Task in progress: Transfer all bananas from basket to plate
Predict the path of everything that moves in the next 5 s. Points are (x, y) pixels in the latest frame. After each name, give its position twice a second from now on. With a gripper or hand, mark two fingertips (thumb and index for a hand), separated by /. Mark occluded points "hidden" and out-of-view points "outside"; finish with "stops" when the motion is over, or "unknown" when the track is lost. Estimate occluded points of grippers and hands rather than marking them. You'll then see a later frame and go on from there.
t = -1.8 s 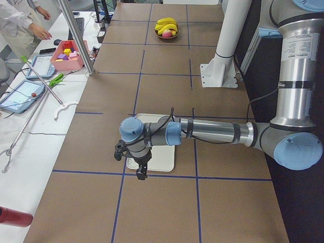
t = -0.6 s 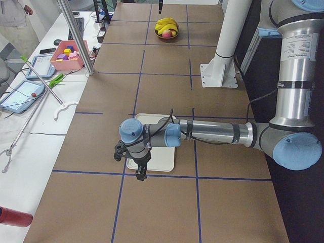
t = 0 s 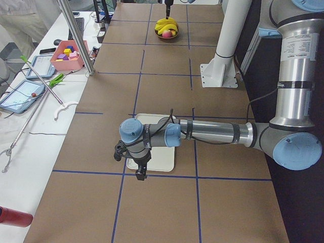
yellow banana: (167, 21) (167, 21) (167, 21) (167, 20) (167, 20) (167, 15) (164, 13) (159, 19) (155, 32) (152, 43) (148, 54)
robot's left gripper: (145, 176)/(149, 159) (145, 177)/(149, 159) (145, 177)/(150, 160) (145, 177)/(150, 160) (146, 177)/(150, 160) (145, 177)/(150, 159) (144, 175)/(149, 157) (131, 163)/(138, 147) (119, 150)/(126, 134) (121, 132)/(125, 115) (127, 109)/(129, 94)
robot's right gripper: (167, 18)/(167, 12) (171, 22)/(170, 16) (173, 22)/(172, 17) (173, 23)/(173, 18) (173, 22)/(172, 19) (173, 16)/(172, 13) (170, 14)/(169, 11) (164, 20)/(162, 17) (161, 32)/(161, 30) (156, 48)/(156, 46) (153, 56)/(153, 54)

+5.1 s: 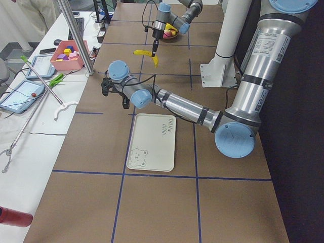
yellow banana: (147, 55) (147, 59) (147, 62) (146, 65) (147, 65) (148, 65) (148, 65) (146, 68) (143, 73) (143, 90) (145, 116)
robot's left gripper: (128, 107)/(129, 92) (130, 88)/(128, 74) (135, 76)/(134, 62) (138, 70)/(137, 57) (142, 68)/(141, 55) (143, 66)/(143, 57) (143, 65)/(143, 60) (143, 65)/(143, 61) (139, 68)/(139, 64) (135, 89)/(134, 84) (139, 124)/(137, 120)
robot's right gripper: (153, 56)/(153, 55) (150, 63)/(150, 62) (151, 67)/(151, 66) (152, 68)/(153, 67) (153, 67)/(153, 66) (153, 67)/(153, 66) (153, 66)/(153, 66) (154, 64)/(153, 63) (152, 59)/(152, 58) (149, 55)/(150, 54) (148, 49)/(149, 44)

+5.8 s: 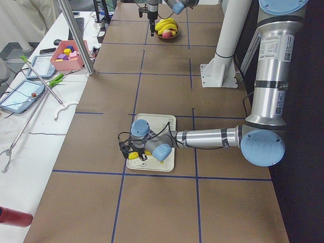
robot's left gripper: (141, 157)/(139, 152) (141, 160)/(139, 154) (139, 161)/(134, 147) (131, 149)/(127, 134) (129, 146)/(125, 131) stops
robot's right gripper: (152, 36)/(151, 30) (152, 36)/(151, 30) (152, 35)/(151, 29) (156, 29)/(155, 23) (163, 19)/(160, 13) (166, 17)/(165, 11) (167, 20)/(166, 15) (169, 20)/(168, 17) stops

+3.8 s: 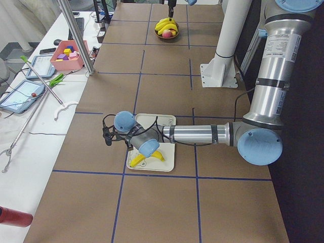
yellow banana: (165, 23) (165, 22) (165, 22) (165, 21) (162, 17) (159, 13) (155, 10) (149, 18) (147, 30) (143, 40) (140, 50)
robot's left gripper: (129, 146)/(125, 130) (129, 145)/(125, 130) (129, 145)/(125, 130) (129, 145)/(125, 130) (129, 145)/(125, 130) (128, 144)/(125, 129) (126, 140)/(123, 125) (125, 124)/(125, 109) (126, 103)/(124, 89) (128, 83)/(123, 70) (134, 67)/(127, 55)
robot's right gripper: (170, 20)/(169, 16) (171, 20)/(170, 16) (171, 21)/(170, 17) (171, 21)/(170, 18) (170, 21)/(170, 19) (168, 15)/(167, 13) (162, 10)/(161, 9) (156, 17)/(155, 16) (153, 30)/(152, 29) (151, 46)/(150, 46) (146, 57)/(146, 56)

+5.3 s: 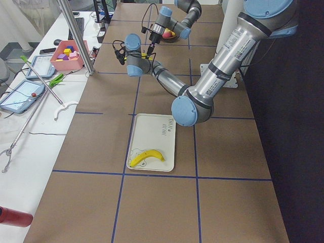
yellow banana: (138, 56) (139, 57) (141, 58) (140, 63) (140, 68) (139, 73) (139, 93) (141, 119) (142, 138) (143, 147) (144, 149)
small red block: hidden hidden hidden hidden hidden hidden hidden hidden (28, 21) (22, 28) (29, 28)
hand on the left: outside outside outside outside outside outside outside outside (29, 19)/(30, 24) (22, 24)/(23, 31) (28, 25)/(29, 31)
hand on the right: outside outside outside outside outside outside outside outside (46, 11)/(50, 15) (46, 17)/(50, 21) (46, 19)/(50, 23)
robot's left gripper: (137, 63)/(131, 51) (140, 63)/(134, 51) (139, 62)/(136, 54) (139, 61)/(136, 57) (138, 63)/(136, 58) (135, 75)/(133, 71) (133, 98)/(130, 93) (138, 127)/(136, 123) (141, 143)/(139, 139) (139, 150)/(137, 145) (137, 154)/(133, 143)
robot's right gripper: (146, 61)/(146, 60) (147, 61)/(148, 61) (148, 61)/(148, 61) (148, 61)/(148, 60) (148, 56)/(149, 56) (149, 45)/(150, 44) (152, 33)/(153, 30) (156, 30)/(155, 25) stops

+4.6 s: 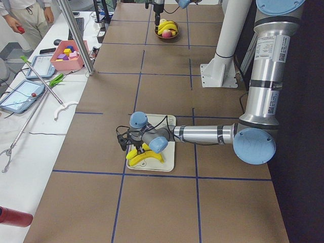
yellow banana: (168, 28) (168, 28) (168, 28) (168, 28) (168, 28) (168, 28) (167, 28) (167, 27) (166, 25) (166, 21) (163, 21)
small red block: (20, 29) (32, 28) (43, 27) (53, 29) (60, 37) (67, 44) (66, 48) hidden hidden hidden hidden
hand on the left: (21, 26)/(21, 32) (31, 24)/(33, 31) (41, 23)/(44, 29) (50, 26)/(54, 31) (59, 33)/(63, 38) (67, 41)/(71, 44) (67, 44)/(70, 49) (66, 46)/(69, 52) (66, 47)/(68, 52) (62, 49)/(65, 54) (59, 51)/(61, 56)
hand on the right: (47, 19)/(50, 23) (46, 20)/(50, 23) (46, 21)/(51, 24) (45, 22)/(50, 25) (44, 23)/(49, 26) stops
robot's left gripper: (139, 151)/(136, 146) (137, 152)/(131, 140) (132, 133)/(127, 119) (130, 125)/(126, 111) (130, 122)/(127, 107) (131, 121)/(127, 107) (130, 121)/(127, 107) (131, 122)/(127, 108) (130, 122)/(127, 108) (131, 122)/(127, 108) (130, 119)/(127, 105)
robot's right gripper: (156, 29)/(156, 24) (156, 29)/(156, 24) (162, 26)/(160, 21) (168, 23)/(166, 18) (169, 23)/(169, 19) (169, 26)/(169, 22) (170, 30)/(171, 26) (170, 30)/(171, 28) (170, 28)/(171, 26) (169, 22)/(169, 20) (166, 21)/(165, 20)

